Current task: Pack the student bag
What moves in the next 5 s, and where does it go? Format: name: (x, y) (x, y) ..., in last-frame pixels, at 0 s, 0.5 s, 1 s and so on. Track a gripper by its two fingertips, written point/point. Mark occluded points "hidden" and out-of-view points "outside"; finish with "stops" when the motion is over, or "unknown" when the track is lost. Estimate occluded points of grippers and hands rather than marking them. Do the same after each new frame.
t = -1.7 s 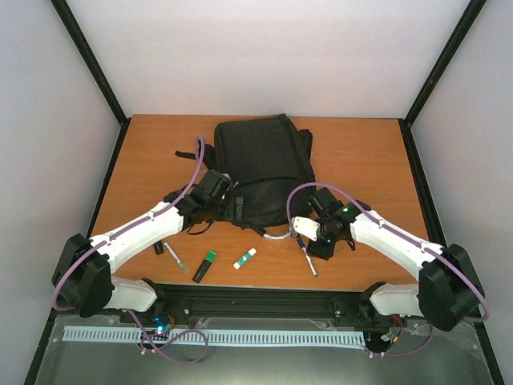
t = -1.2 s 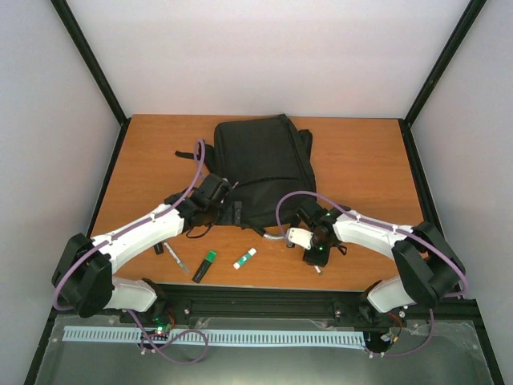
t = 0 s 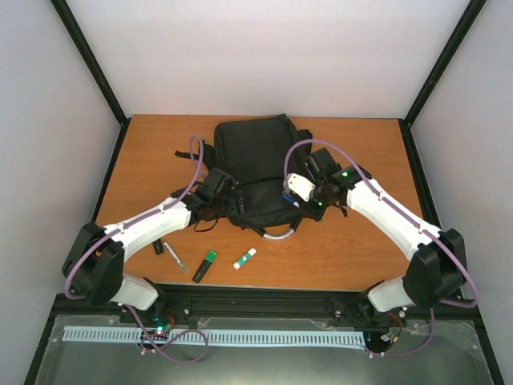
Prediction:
white marker with blue cap: (301, 207) (291, 199) (281, 191) (276, 188) (273, 186) (274, 184) (274, 184) (274, 184) (275, 183) (274, 178) hidden
robot's left gripper: (220, 209)/(244, 203) (230, 210)/(241, 205) (238, 209)/(238, 209) (237, 206)/(237, 206) (233, 211)/(233, 211) (224, 213)/(234, 211) (227, 179)/(247, 181) (241, 172)/(255, 180) (252, 177)/(256, 180) (256, 176)/(256, 176) (260, 177)/(260, 177)
robot's right gripper: (303, 209)/(303, 208) (287, 204)/(288, 203) (277, 192)/(278, 191) (274, 187)/(275, 187) (271, 193)/(272, 193) (269, 181)/(278, 180) (282, 187)/(292, 183) (284, 189)/(292, 184) (282, 193)/(289, 189) (281, 192)/(282, 191) (272, 180)/(279, 179)

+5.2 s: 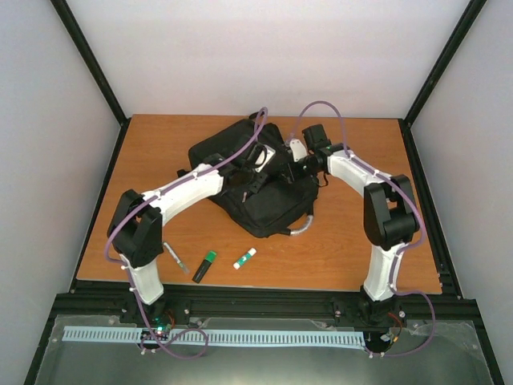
black backpack: (256, 177) (257, 181) (257, 182) (262, 183) (281, 189) (294, 184) stops
robot's left gripper: (260, 177)/(260, 177) (258, 176)/(258, 176) (258, 175)/(258, 175) (208, 177)/(233, 179) (215, 204)/(235, 202) (252, 156)/(270, 156) (230, 192)/(247, 193) (227, 244)/(244, 250) (234, 248)/(248, 256) (237, 254)/(246, 259) (234, 258)/(241, 262)
robot's right gripper: (279, 177)/(289, 174) (283, 171)/(292, 163) (274, 175)/(282, 162) (281, 166)/(281, 166) (303, 171)/(303, 171) (310, 184)/(313, 182) (309, 175)/(310, 175) (312, 179)/(312, 179) stops

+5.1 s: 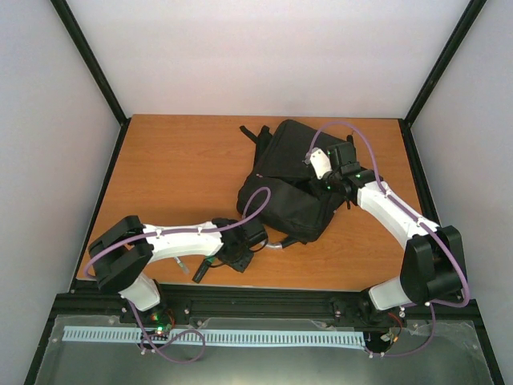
green and white glue stick: hidden hidden (300, 203) (297, 192) (311, 192) (314, 197) (312, 198) stops
black highlighter with green cap: (204, 266) (204, 266) (204, 266) (204, 266) (204, 266) (204, 266) (204, 266) (204, 266) (207, 267) (211, 267) (225, 255)
robot's left gripper: (235, 259)/(240, 262) (240, 250)/(245, 252) (294, 206)/(298, 209) (292, 193)/(296, 195) (294, 188)/(298, 189) (285, 186)/(289, 187) (286, 213)/(288, 214) (228, 217)/(252, 222) (195, 253)/(220, 256) (201, 267)/(217, 270) (211, 269)/(218, 270)

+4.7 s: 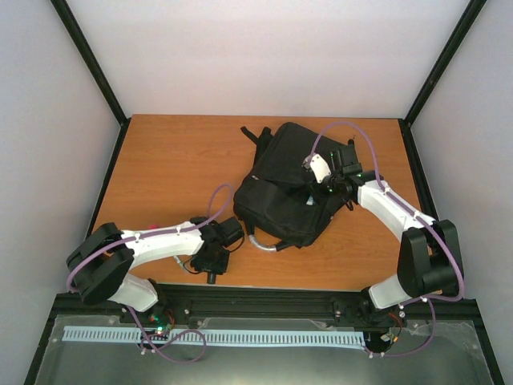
black highlighter with green cap: (212, 267) (236, 244) (280, 217) (295, 201) (301, 198) (304, 197) hidden hidden hidden hidden hidden
robot's left gripper: (208, 269)/(218, 271) (223, 256)/(231, 257) (281, 217)/(288, 219) (291, 208)/(297, 209) (281, 196)/(295, 199) (285, 214)/(285, 214) (300, 193)/(300, 194) (235, 210)/(253, 212) (183, 238)/(208, 233) (171, 252)/(191, 242) (173, 256)/(187, 247)

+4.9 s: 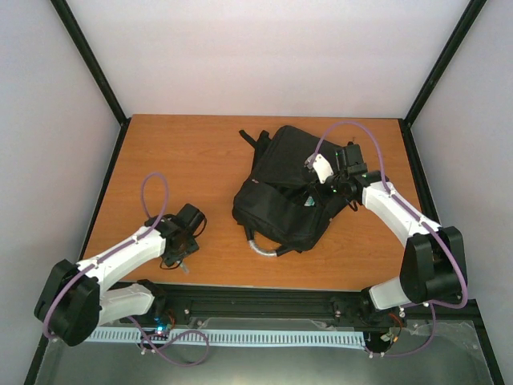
silver pen: (176, 257) (176, 257) (185, 253) (218, 252) (232, 254) (230, 255) (230, 248) (247, 225) (265, 202) (294, 190) (292, 203)
robot's left gripper: (173, 256)/(188, 247) (173, 258)/(187, 249) (180, 251)/(185, 249) (224, 248)/(225, 248) (219, 256)/(230, 257) (220, 261)/(230, 263) (226, 256)/(231, 257) (224, 252)/(225, 253) (265, 209)/(266, 210) (293, 196)/(295, 196) (287, 214)/(288, 214)

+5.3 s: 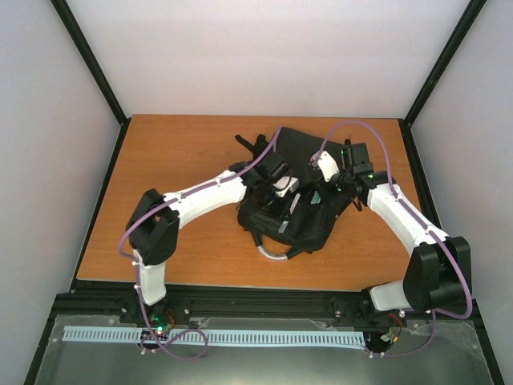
black backpack: (294, 189) (294, 189) (293, 189) (293, 189) (293, 189) (293, 189) (293, 189) (293, 189) (292, 189) (291, 189) (319, 190)
green and white glue stick: (316, 198) (314, 198) (313, 198) (313, 198) (313, 198) (313, 198) (313, 198) (313, 198) (312, 200) (312, 202) (343, 195)
silver pen: (289, 213) (299, 195) (301, 192) (301, 193) (305, 187) (306, 186) (305, 187) (305, 187) (305, 189) (305, 191) (332, 189)
robot's left gripper: (288, 219)/(289, 219) (292, 193)/(299, 195) (278, 199)/(284, 201) (286, 212)/(286, 212) (300, 194)/(300, 194) (282, 198)/(287, 199) (202, 211)/(229, 212) (152, 219)/(181, 208) (144, 221)/(172, 206) (137, 236)/(161, 219) (143, 240)/(166, 222)
robot's right gripper: (313, 185)/(313, 185) (312, 184)/(312, 184) (311, 185)/(311, 184) (311, 185)/(311, 185) (312, 184)/(312, 184) (311, 185)/(311, 185) (310, 185)/(311, 185) (310, 185)/(311, 185) (309, 188)/(309, 188) (309, 191)/(309, 191) (338, 184)/(338, 184)

